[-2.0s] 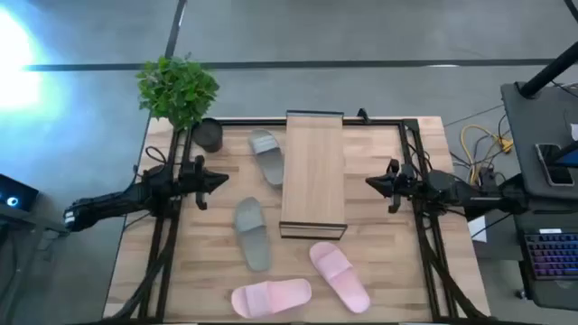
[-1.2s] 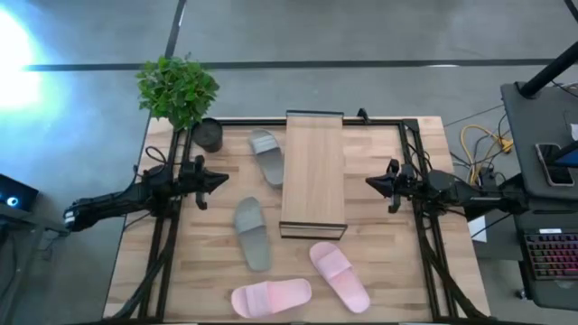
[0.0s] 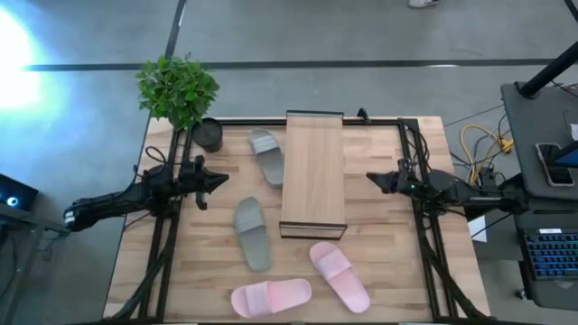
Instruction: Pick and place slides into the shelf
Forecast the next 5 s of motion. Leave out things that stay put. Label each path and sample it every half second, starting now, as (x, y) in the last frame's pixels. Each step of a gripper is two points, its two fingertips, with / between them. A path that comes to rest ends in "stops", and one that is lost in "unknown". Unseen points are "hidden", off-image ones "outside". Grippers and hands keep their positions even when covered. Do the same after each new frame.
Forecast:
robot's left gripper: (229, 178)/(229, 178) (228, 178)/(228, 178) (224, 170)/(224, 170) (215, 166)/(215, 166) (215, 173)/(215, 173) (215, 182)/(215, 182) stops
robot's right gripper: (366, 175)/(366, 175) (401, 153)/(401, 153) (379, 165)/(379, 165) (334, 223)/(334, 223) (355, 259)/(355, 259) (348, 286)/(348, 286) (348, 296)/(348, 296) (350, 305)/(350, 305) (337, 281)/(337, 281) (348, 283)/(348, 283) (348, 281)/(347, 274)

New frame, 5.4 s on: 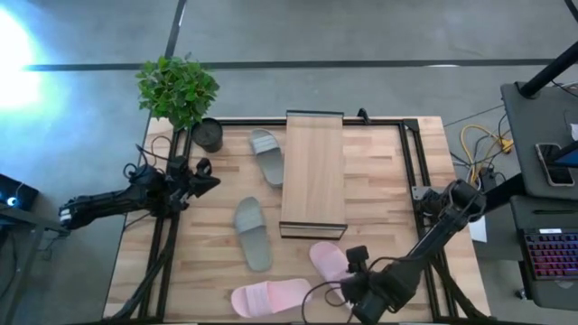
pink slide sandal: (340, 276) (339, 276) (335, 274) (333, 279) (331, 278) (332, 249) (332, 220) (326, 192) (321, 173) (318, 154) (319, 152)
robot's left gripper: (222, 181)/(222, 181) (223, 181)/(223, 181) (223, 181)/(223, 181) (223, 181)/(223, 181) (223, 181)/(223, 181) (223, 181)/(223, 181) (223, 181)/(223, 181) (222, 181)/(222, 181) (222, 180)/(222, 180) (220, 169)/(220, 169) (221, 169)/(221, 169)
robot's right gripper: (350, 284)/(348, 272) (346, 276)/(343, 265) (334, 268)/(333, 258) (332, 263)/(332, 263) (331, 271)/(331, 271) (331, 256)/(331, 256) (331, 214)/(331, 213) (325, 187)/(325, 187) (312, 146)/(312, 146) (313, 142)/(313, 142) (324, 152)/(321, 147)

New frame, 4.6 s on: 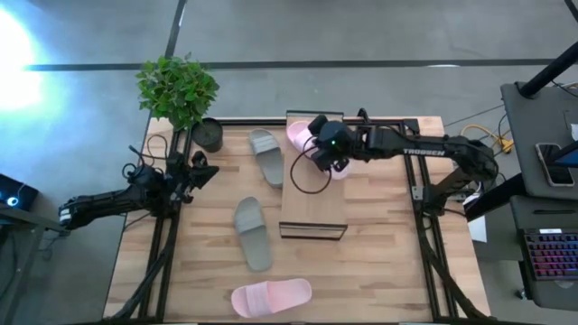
robot's left gripper: (220, 169)/(220, 169) (221, 169)/(221, 169) (222, 170)/(222, 170) (220, 158)/(220, 158) (230, 152)/(230, 152) (263, 167)/(263, 167) (280, 171)/(280, 171) (279, 172)/(279, 172) stops
robot's right gripper: (313, 145)/(312, 144) (326, 152)/(322, 145) (364, 147)/(370, 139) (371, 161)/(371, 161) (362, 151)/(362, 151) (355, 140)/(356, 140) (336, 130)/(336, 130) (312, 122)/(312, 122) (303, 132)/(303, 132) (294, 138)/(294, 138) (340, 114)/(340, 114)

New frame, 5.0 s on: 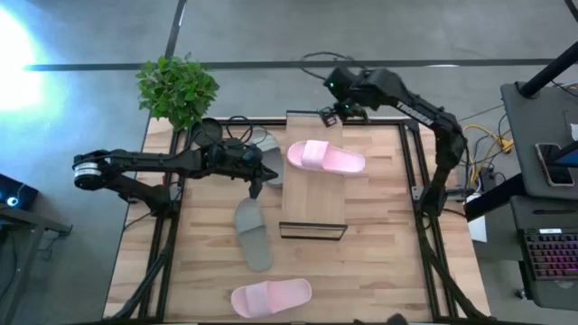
pink slide sandal: (326, 158) (326, 158) (326, 158) (316, 155) stops
pink slide sandal: (271, 297) (271, 297) (271, 297) (271, 297) (271, 297) (271, 297) (271, 297) (271, 297) (271, 297) (271, 297) (290, 294)
robot's left gripper: (276, 174)/(276, 174) (276, 174)/(276, 174) (276, 175)/(276, 175) (275, 175)/(275, 175) (270, 180)/(270, 180) (258, 196)/(258, 196) (236, 238)/(236, 238) (230, 261)/(230, 261) (214, 290)/(214, 290) (229, 307)/(229, 307) (258, 289)/(258, 289)
robot's right gripper: (340, 114)/(340, 114) (380, 148)/(380, 148) (372, 168)/(372, 168) (356, 161)/(356, 161) (359, 152)/(359, 152) (371, 178)/(371, 178) (354, 240)/(354, 240) (331, 279)/(331, 279) (318, 295)/(318, 295) stops

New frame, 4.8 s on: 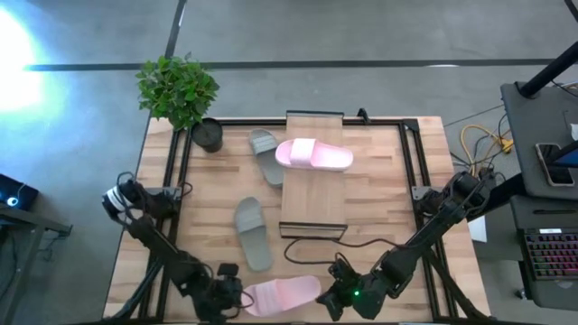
pink slide sandal: (281, 295) (303, 292) (307, 291) (310, 290) (306, 286) (308, 289) (319, 295) (328, 294) (327, 294) (325, 294) (333, 284)
robot's left gripper: (243, 305)/(243, 305) (262, 289)/(262, 289) (266, 286)/(266, 286) (273, 287)/(273, 287) (269, 292)/(269, 292) (264, 293)/(264, 293) stops
robot's right gripper: (317, 300)/(317, 300) (323, 292)/(324, 292) (315, 289)/(323, 288) (299, 300)/(308, 299) (294, 287)/(301, 286) (301, 288)/(301, 288) (321, 297)/(321, 297) (320, 298)/(326, 298) (311, 288)/(321, 287) (313, 290)/(319, 289) (317, 298)/(317, 298)

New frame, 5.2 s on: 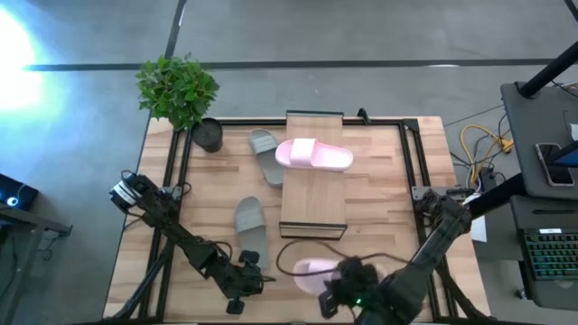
pink slide sandal: (339, 277) (330, 248) (321, 219) (312, 190) (312, 184) (312, 180) (312, 181) (312, 181) (312, 181) (312, 178) (311, 175)
robot's left gripper: (262, 294)/(262, 294) (268, 268)/(268, 268) (255, 230)/(255, 230) (253, 200)/(253, 200) (256, 194)/(256, 194) (257, 196)/(257, 196) (258, 196)/(258, 196) (259, 197)/(259, 197) (263, 192)/(263, 192) (267, 192)/(267, 192) (267, 189)/(267, 189)
robot's right gripper: (326, 282)/(326, 282) (330, 214)/(330, 214) (305, 176)/(305, 176) (301, 185)/(301, 185) (303, 174)/(304, 174) (303, 175)/(305, 175) (317, 174)/(325, 173) (333, 203)/(336, 203) (325, 204)/(325, 204) (324, 194)/(324, 194) (322, 194)/(322, 194)

